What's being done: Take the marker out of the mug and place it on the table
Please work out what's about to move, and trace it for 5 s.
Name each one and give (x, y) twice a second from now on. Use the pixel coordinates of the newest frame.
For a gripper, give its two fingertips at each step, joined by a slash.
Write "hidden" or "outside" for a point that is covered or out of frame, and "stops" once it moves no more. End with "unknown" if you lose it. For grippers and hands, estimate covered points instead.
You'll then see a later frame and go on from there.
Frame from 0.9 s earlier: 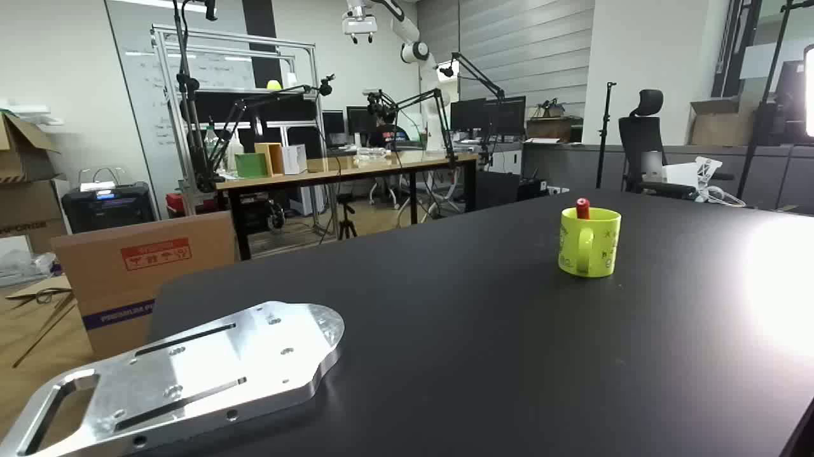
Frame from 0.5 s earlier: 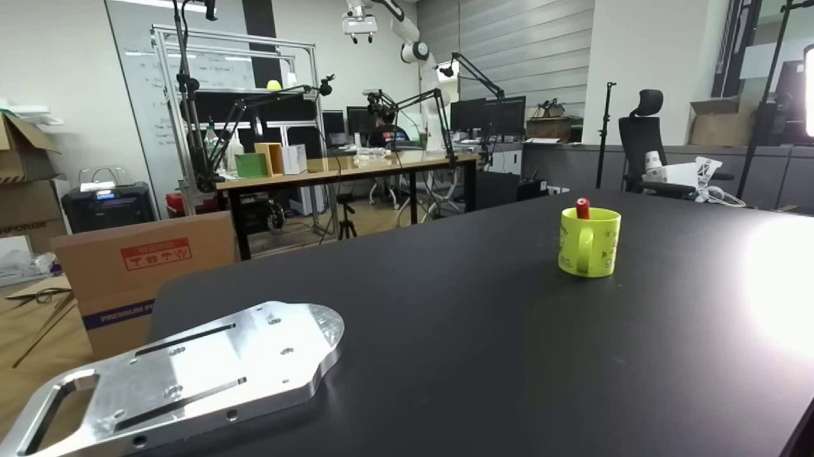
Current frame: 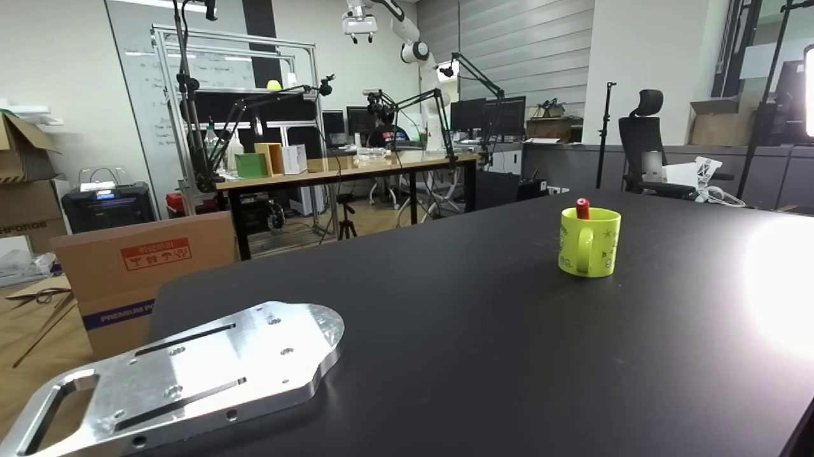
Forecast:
marker with red cap: (586, 232) (586, 232) (586, 232) (586, 232) (586, 232) (586, 232) (586, 232) (586, 232) (588, 229) (608, 200) (669, 179)
lime green mug: (589, 242) (589, 242) (589, 242) (589, 242) (589, 242) (589, 242) (589, 242) (589, 242) (590, 242) (601, 241) (607, 240)
gripper: outside (709, 59)/(742, 66) (615, 111)/(651, 124) (588, 147)/(633, 161) (586, 159)/(632, 173) (575, 167)/(618, 184) (563, 183)/(602, 204) (567, 202)/(596, 221) (570, 214)/(579, 221) (584, 196)/(590, 201) (614, 127)/(620, 130)

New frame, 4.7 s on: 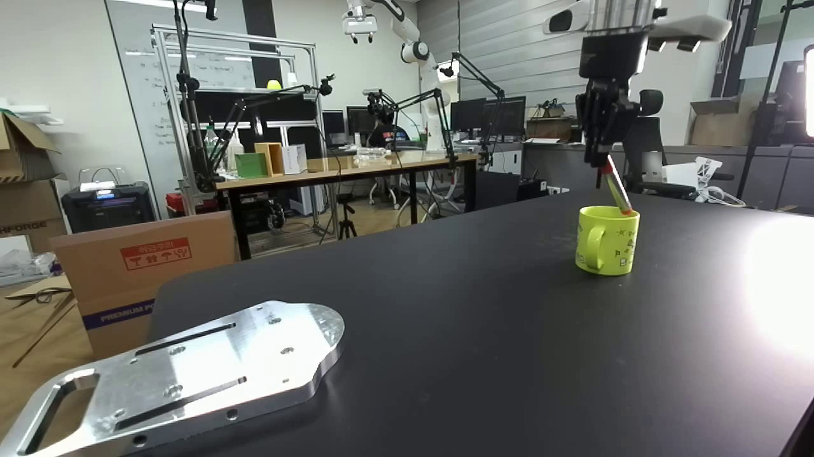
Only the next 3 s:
marker with red cap: (617, 187) (715, 172) (813, 157) hidden hidden (799, 232) (783, 242)
gripper: (591, 164)/(597, 168) (658, 103)/(665, 106) (783, 146)/(792, 149) outside (800, 231)/(803, 237) (765, 215)/(764, 221) (747, 234)/(744, 240)

